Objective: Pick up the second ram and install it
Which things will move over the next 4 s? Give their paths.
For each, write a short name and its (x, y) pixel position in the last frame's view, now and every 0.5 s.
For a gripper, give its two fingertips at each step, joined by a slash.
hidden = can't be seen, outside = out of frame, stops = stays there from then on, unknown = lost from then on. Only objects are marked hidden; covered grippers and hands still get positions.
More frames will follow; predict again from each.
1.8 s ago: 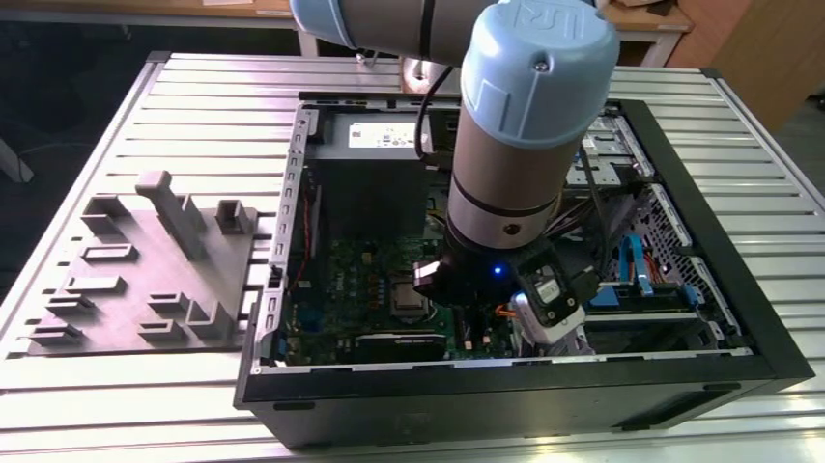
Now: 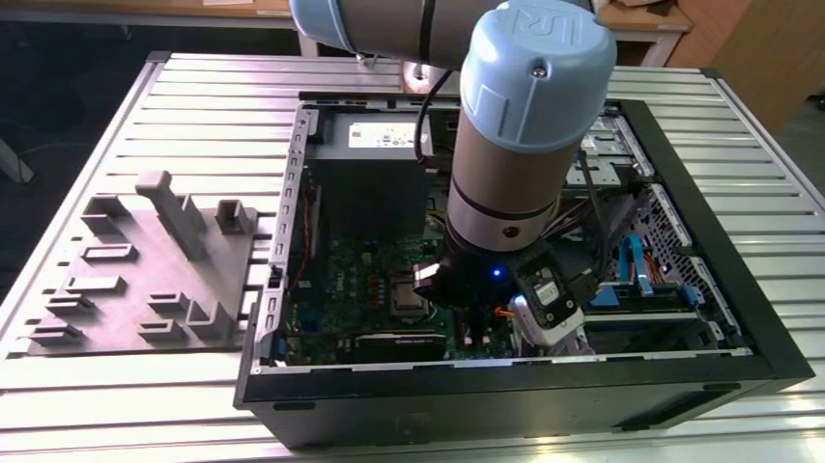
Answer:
gripper: (467, 315)/(467, 315) (469, 311)/(468, 311) (471, 304)/(471, 304) (473, 299)/(473, 299) (473, 299)/(473, 299) (471, 290)/(471, 290) (469, 276)/(469, 276) (468, 269)/(468, 269) (468, 267)/(468, 267)

